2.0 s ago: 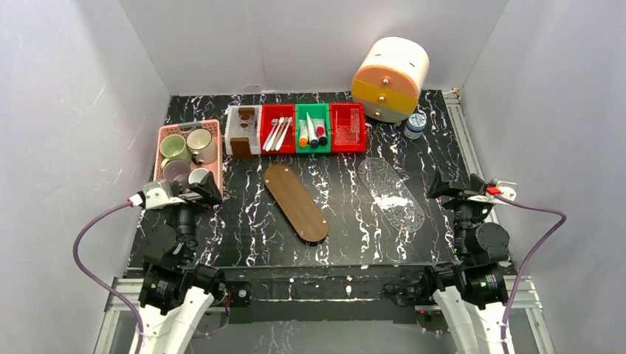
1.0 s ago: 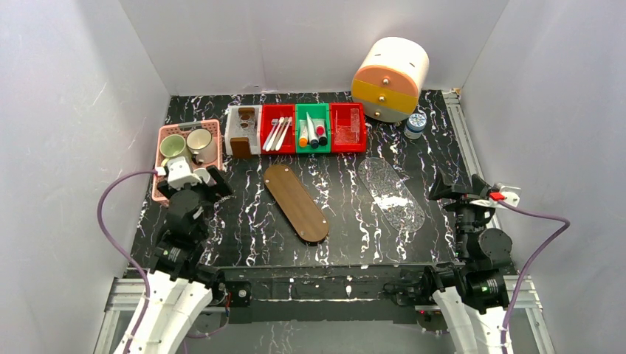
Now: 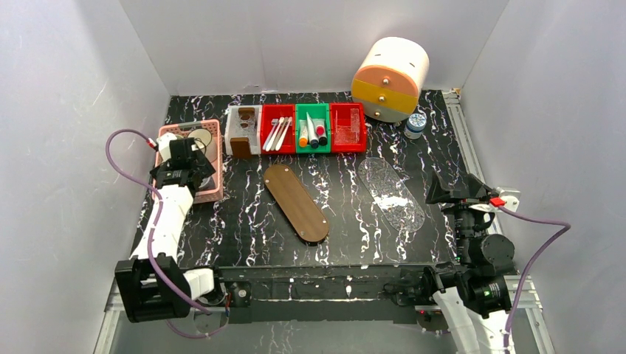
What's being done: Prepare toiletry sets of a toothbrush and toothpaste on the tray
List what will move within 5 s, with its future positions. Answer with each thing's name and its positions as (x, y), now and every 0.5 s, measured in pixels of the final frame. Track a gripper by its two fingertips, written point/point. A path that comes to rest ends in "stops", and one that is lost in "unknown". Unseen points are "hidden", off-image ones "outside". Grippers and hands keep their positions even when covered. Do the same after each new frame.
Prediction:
purple mug: hidden (178, 175) (178, 175) (178, 175) (177, 171) (176, 161) (193, 156) (236, 167) (279, 177) (308, 188) (320, 194)
robot's left gripper: (176, 189)/(202, 171) (163, 192)/(181, 172) (162, 191)/(176, 175) (167, 186)/(171, 181) (165, 184)/(167, 182) (153, 170)/(155, 168) (176, 159)/(178, 158) (228, 160)/(230, 159) (270, 172)/(272, 172) (294, 184)/(297, 184) (305, 190)/(307, 191)
robot's right gripper: (435, 170)/(468, 173) (434, 171)/(466, 173) (432, 172)/(464, 173) (429, 171)/(461, 172) (427, 170)/(459, 171) (425, 170)/(457, 170) (421, 169)/(453, 170) (404, 169)/(433, 168) (383, 177)/(407, 176) (362, 178)/(383, 177) (329, 182)/(346, 180)

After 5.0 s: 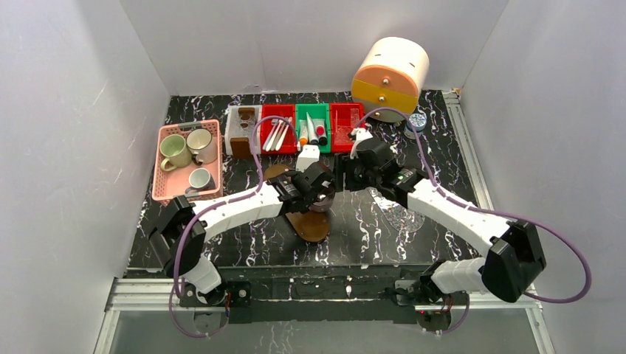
purple mug: (321, 194) (323, 193) (322, 195) (340, 182) (378, 162) (385, 164) (381, 168) stops
robot's left gripper: (305, 190)/(308, 190) (308, 188)/(311, 188) (308, 185)/(312, 186) (293, 166)/(312, 166) (220, 154)/(252, 147) (194, 170)/(227, 162) (191, 169)/(224, 160) (191, 169)/(224, 160) (191, 169)/(224, 160) (187, 171)/(220, 161) (171, 184)/(198, 169)
robot's right gripper: (328, 183)/(345, 180) (326, 183)/(333, 181) (333, 183)/(334, 183) (352, 173)/(353, 173) (394, 153)/(394, 153) (397, 155)/(397, 155) (393, 160)/(393, 160) (389, 161)/(392, 160) (382, 161)/(400, 155) (389, 138)/(416, 134) (392, 139)/(419, 137)

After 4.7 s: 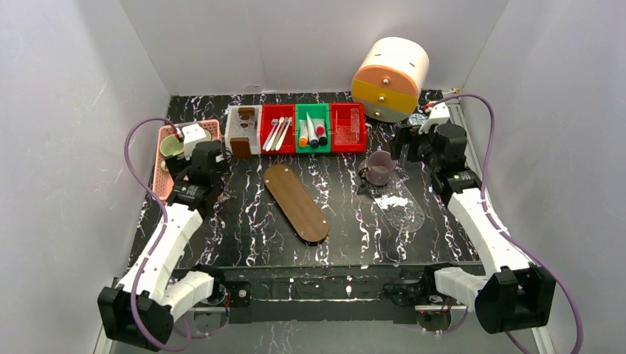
blue-grey mug with white inside: hidden (201, 181) (201, 180) (202, 178) (203, 171) (225, 167) (259, 169) (280, 175) (289, 180) (294, 181) (299, 182)
robot's left gripper: (181, 174)/(212, 163) (173, 190)/(195, 176) (188, 186)/(195, 182) (192, 184)/(193, 183) (188, 176)/(189, 174) (203, 169)/(205, 168) (244, 176)/(245, 175) (270, 179)/(271, 178) (280, 183)/(282, 182) (286, 182)/(287, 182) (286, 180)/(294, 176)
robot's right gripper: (390, 141)/(417, 139) (392, 139)/(419, 137) (391, 138)/(418, 136) (388, 140)/(415, 137) (376, 145)/(400, 140) (339, 162)/(361, 153) (310, 172)/(334, 162) (294, 176)/(316, 167) (292, 175)/(312, 169) (299, 173)/(306, 170) (309, 174)/(312, 173)

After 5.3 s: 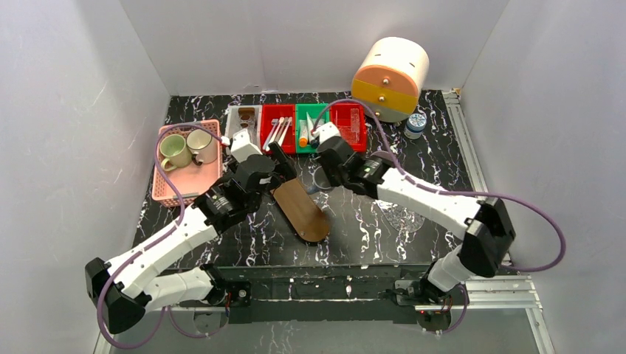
blue-grey mug with white inside: (323, 179) (368, 176) (394, 193) stops
robot's left gripper: (265, 171)/(291, 160) (221, 161)/(253, 152) (206, 164)/(239, 157) (202, 167)/(237, 160) (198, 168)/(232, 160) (196, 168)/(231, 160) (196, 168)/(231, 160) (197, 168)/(231, 160) (205, 166)/(238, 160) (210, 146)/(240, 138) (212, 143)/(233, 131)
robot's right gripper: (332, 172)/(334, 171) (376, 169)/(378, 168) (400, 187)/(403, 185) (402, 193)/(404, 191) (405, 188)/(408, 187) (403, 188)/(405, 187) (401, 190)/(408, 187) (401, 181)/(416, 173) (409, 161)/(438, 155) (417, 164)/(447, 165) (417, 167)/(448, 166)

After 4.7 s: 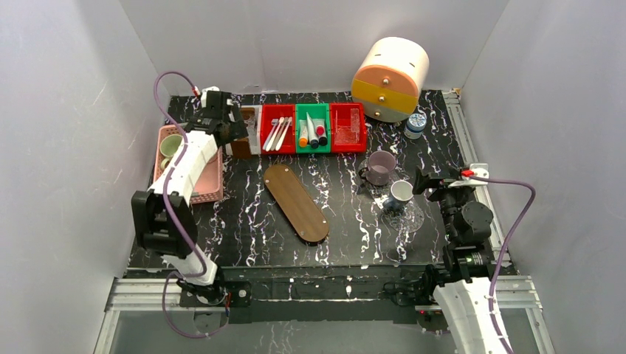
clear toothbrush holder with brown wooden ends: (244, 132) (244, 132) (244, 132) (244, 132) (244, 132) (244, 132) (246, 131) (250, 129) (254, 126) (262, 125) (280, 135)
robot's left gripper: (210, 144)/(237, 134) (217, 144)/(235, 130) (225, 152)/(239, 135) (229, 150)/(246, 133) (231, 145)/(244, 129) (236, 139)/(240, 127) (243, 131)/(244, 127) (245, 124)/(245, 123) (246, 113)/(246, 112) (260, 126)/(260, 125) (279, 138)/(280, 137)
robot's right gripper: (418, 165)/(448, 166) (415, 168)/(446, 166) (412, 169)/(443, 166) (410, 170)/(441, 166) (409, 170)/(439, 166) (408, 170)/(439, 166) (408, 171)/(439, 166) (407, 171)/(437, 166) (396, 171)/(424, 163) (381, 157)/(404, 151) (332, 162)/(354, 156)

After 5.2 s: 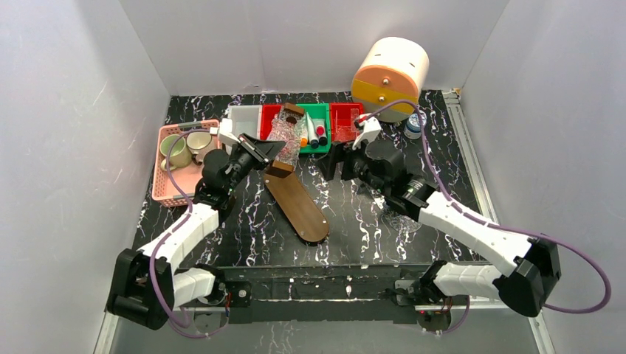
clear toothbrush holder with brown wooden ends: (286, 140) (294, 143) (302, 146) (305, 148) (306, 151) (312, 152) (323, 160) (342, 181) (347, 188) (346, 189) (341, 183)
robot's left gripper: (284, 142)/(285, 142) (295, 148)/(296, 148) (303, 152)/(303, 151) (305, 153)/(306, 153) (305, 156)/(307, 156) (299, 159)/(311, 157) (284, 157)/(304, 154) (270, 164)/(294, 159) (267, 175)/(291, 168) (268, 177)/(291, 170) (266, 176)/(286, 167)
robot's right gripper: (317, 161)/(340, 155) (308, 148)/(328, 148) (309, 141)/(325, 143) (310, 143)/(319, 145) (310, 146)/(319, 147) (311, 148)/(320, 147) (324, 141)/(329, 140) (339, 135)/(342, 134) (339, 170)/(348, 170) (337, 176)/(342, 176) (332, 169)/(332, 169)

